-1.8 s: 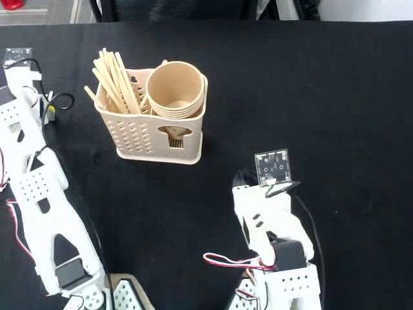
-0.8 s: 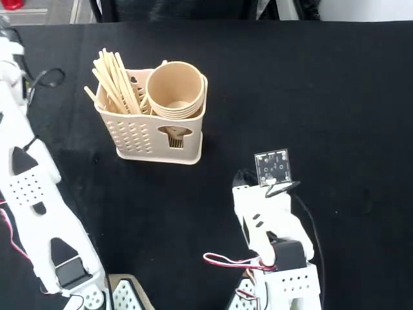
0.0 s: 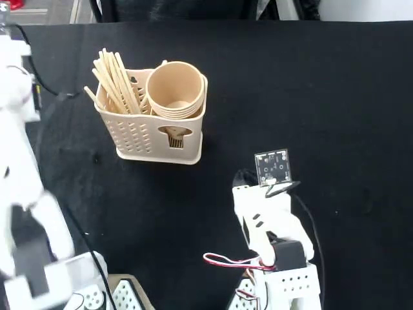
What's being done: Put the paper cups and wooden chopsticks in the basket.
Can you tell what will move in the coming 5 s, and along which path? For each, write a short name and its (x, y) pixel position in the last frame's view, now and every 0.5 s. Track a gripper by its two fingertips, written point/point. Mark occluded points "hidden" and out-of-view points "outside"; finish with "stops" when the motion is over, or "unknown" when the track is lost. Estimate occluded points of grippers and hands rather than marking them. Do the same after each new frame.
wooden chopstick: hidden hidden (87, 46) (101, 67) (115, 89) stops
wooden chopstick: hidden hidden (10, 132) (10, 132) (10, 132) hidden (13, 131) (13, 131) (13, 131) hidden (20, 133)
wooden chopstick: hidden hidden (12, 134) (12, 134) (12, 134) hidden (12, 134) (12, 134) (12, 134) hidden (22, 133)
wooden chopstick: hidden hidden (14, 134) (14, 134) (14, 134) hidden (14, 134) (14, 134) (14, 134) hidden (22, 133)
left gripper: (21, 90)/(25, 90) (43, 60)/(49, 58) (65, 29)/(73, 25) (81, 38)/(100, 33) (71, 57)/(103, 51) (15, 94)/(42, 85) (0, 131)/(17, 121) (1, 126)/(28, 116) (8, 128)/(28, 121) (16, 129)/(24, 128) (18, 126)/(24, 124)

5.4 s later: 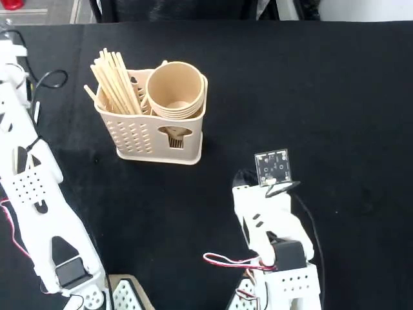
wooden chopstick: (17, 126) hidden (22, 113) (34, 80) (58, 53) (83, 50) (108, 46) (143, 84) (153, 84) stops
wooden chopstick: (23, 128) hidden (48, 126) hidden hidden hidden hidden (54, 130) stops
wooden chopstick: (21, 127) hidden (63, 126) (73, 130) hidden hidden hidden hidden (73, 130) stops
left gripper: (16, 107)/(23, 105) (6, 81)/(14, 77) (1, 50)/(8, 47) (23, 46)/(31, 44) (50, 42)/(59, 40) (70, 29)/(78, 26) (89, 15)/(97, 12) (83, 49)/(108, 42) (7, 86)/(33, 79) (6, 127)/(29, 120) (20, 135)/(40, 129)

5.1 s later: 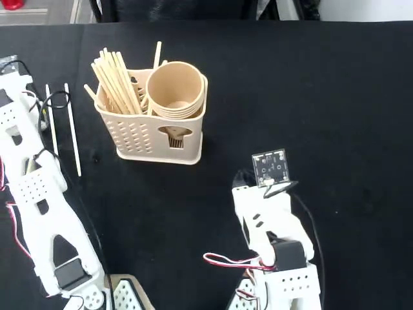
wooden chopstick: (31, 153) hidden hidden (14, 100) (64, 59) (113, 45) (133, 73) (147, 80) stops
left gripper: (23, 137)/(43, 131) (22, 128)/(27, 127) (12, 113)/(17, 111) (6, 87)/(14, 84) (52, 41)/(60, 38) (94, 16)/(104, 12) (90, 43)/(111, 36) (25, 59)/(51, 51) (30, 113)/(52, 107) (42, 134)/(54, 131) (41, 148)/(50, 146)

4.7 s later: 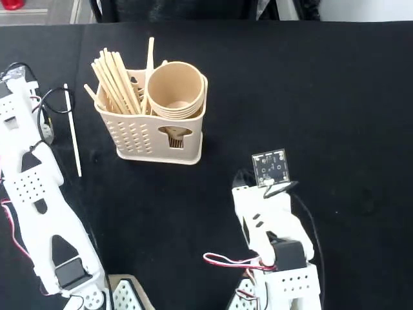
wooden chopstick: hidden hidden (46, 181) hidden hidden hidden hidden (63, 46) (129, 92) (136, 97) (136, 97)
left gripper: (41, 136)/(48, 134) (40, 157)/(52, 155) (39, 178)/(55, 176) (38, 177)/(53, 176) (38, 162)/(47, 161) (34, 137)/(40, 137) (20, 74)/(28, 72) (35, 23)/(46, 19) (91, 48)/(117, 41) (6, 54)/(35, 43) (37, 94)/(59, 88)

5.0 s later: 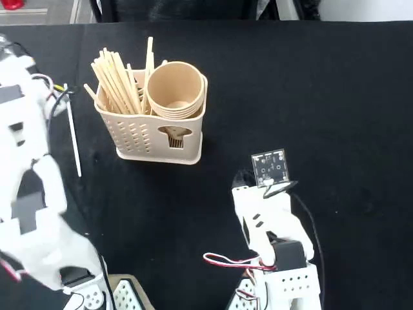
wooden chopstick: (73, 130) hidden hidden hidden hidden (70, 44) (109, 63) (136, 80) (142, 89) stops
left gripper: (37, 94)/(59, 88) (53, 119)/(69, 115) (37, 114)/(46, 111) (17, 87)/(23, 84) (25, 59)/(32, 56) (45, 21)/(56, 17) (85, 40)/(102, 33) (81, 53)/(106, 43) (13, 90)/(39, 79) (0, 130)/(14, 122) (0, 138)/(15, 134)

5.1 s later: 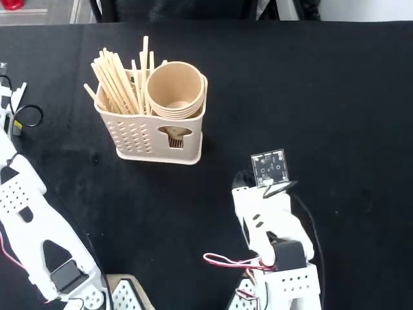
wooden chopstick: (8, 128) (9, 136) (10, 144) (17, 161) (30, 191) (30, 191) hidden hidden (19, 153) (36, 135) (60, 44)
left gripper: (0, 139)/(15, 136) (3, 143)/(15, 141) (6, 147)/(15, 147) (12, 162)/(19, 162) (23, 192)/(31, 192) (16, 173)/(40, 168) (34, 161)/(53, 158) (33, 153)/(39, 153) (14, 125)/(19, 124) (24, 90)/(29, 90) (31, 0)/(39, 0)

